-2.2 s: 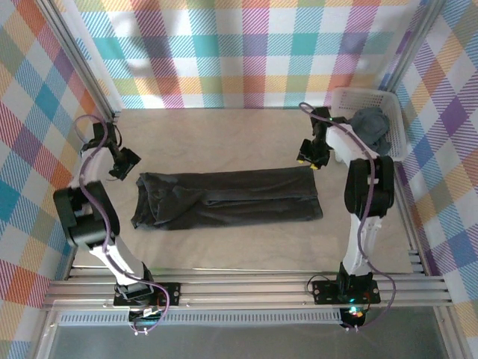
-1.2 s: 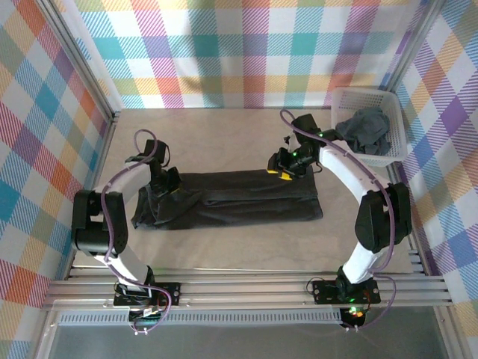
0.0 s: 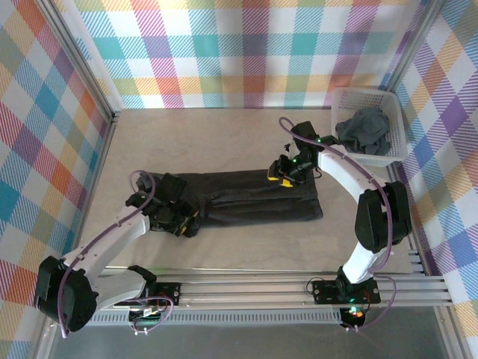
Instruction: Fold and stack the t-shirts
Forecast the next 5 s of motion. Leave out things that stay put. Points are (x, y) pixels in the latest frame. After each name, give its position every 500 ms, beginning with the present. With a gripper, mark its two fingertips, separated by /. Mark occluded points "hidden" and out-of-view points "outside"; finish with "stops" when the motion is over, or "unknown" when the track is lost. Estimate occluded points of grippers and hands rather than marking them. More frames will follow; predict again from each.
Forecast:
robot's left gripper: (184, 226)/(193, 215) (190, 222)/(198, 211) (194, 224)/(199, 217) (198, 221)/(198, 221) (191, 232)/(198, 225) (171, 227)/(175, 223) (146, 219)/(152, 210) (148, 207)/(155, 200) (152, 209)/(155, 205) (149, 199)/(149, 199) (147, 183)/(147, 182)
robot's right gripper: (270, 178)/(279, 183) (270, 179)/(279, 184) (270, 180)/(280, 185) (271, 182)/(280, 186) (271, 183)/(280, 187) (263, 178)/(272, 182) (259, 178)/(268, 182) (251, 167)/(259, 173) stops

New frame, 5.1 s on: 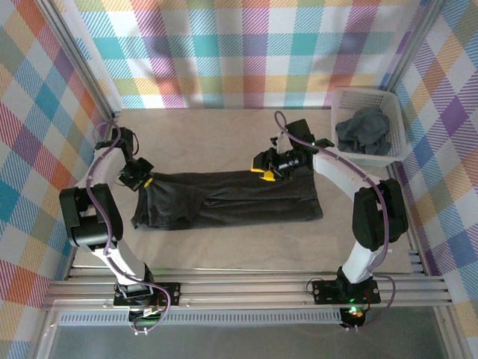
dark gray t-shirt: (226, 198) (226, 198) (227, 196) (240, 187) (261, 182) stops
robot's left gripper: (147, 183)/(147, 183) (134, 192)/(142, 185) (170, 201)/(174, 195) (190, 168)/(194, 163) (247, 134)/(250, 129) (245, 128)/(250, 120) (228, 221)/(238, 215) (242, 255)/(253, 251) (246, 254)/(246, 254) (244, 254)/(244, 254) (239, 256)/(240, 256)
robot's right gripper: (251, 169)/(259, 175) (268, 173)/(275, 177) (293, 173)/(299, 175) (297, 197)/(303, 198) (269, 228)/(275, 231) (253, 212)/(261, 218) (296, 206)/(306, 213) (297, 223)/(307, 230) (295, 241)/(305, 248) (292, 230)/(302, 235) (289, 238)/(297, 242)

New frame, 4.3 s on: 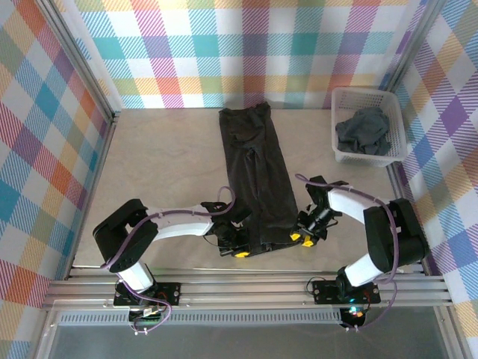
dark gray t-shirt: (260, 182) (258, 183) (256, 185) (254, 186) (251, 186) (250, 169) (250, 163) (250, 159) stops
robot's left gripper: (245, 254)/(245, 254) (240, 255)/(240, 255) (236, 256)/(237, 256) (231, 257)/(232, 257) (225, 260)/(225, 260) (227, 197)/(227, 197) (226, 158)/(226, 158) (215, 171)/(223, 164) (219, 206)/(226, 196) (227, 195)/(227, 195) (224, 174)/(224, 174)
robot's right gripper: (294, 239)/(302, 243) (292, 235)/(300, 238) (290, 245)/(298, 248) (289, 248)/(289, 248) (284, 252)/(285, 252) (276, 196)/(277, 196) (273, 157)/(273, 158) (273, 154)/(287, 162) (275, 194)/(286, 204) (276, 194)/(276, 194) (278, 169)/(278, 169)

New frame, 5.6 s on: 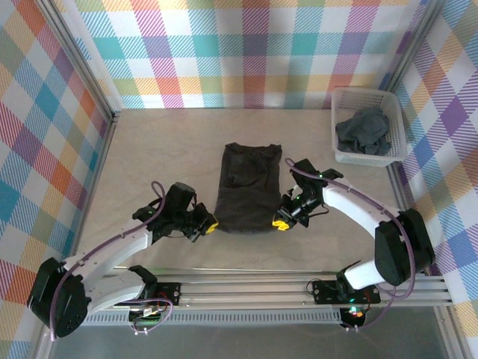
dark gray t-shirt: (250, 190) (251, 175) (252, 166) (252, 162) (252, 162) (215, 151) (174, 138) (154, 128) stops
robot's left gripper: (216, 225)/(216, 224) (218, 180)/(218, 180) (226, 137)/(229, 131) (236, 168)/(243, 156) (265, 189)/(270, 173) (262, 172)/(263, 170) (185, 153)/(185, 151) (166, 142)/(167, 141) (167, 145)/(172, 133) (153, 154)/(171, 134) (138, 198)/(164, 190)
robot's right gripper: (276, 225)/(276, 226) (280, 186)/(280, 186) (274, 133)/(278, 140) (280, 135)/(289, 147) (288, 166)/(296, 178) (291, 168)/(298, 180) (290, 169)/(297, 180) (288, 168)/(295, 180) (290, 159)/(297, 171) (314, 153)/(335, 170) (318, 191)/(344, 194)

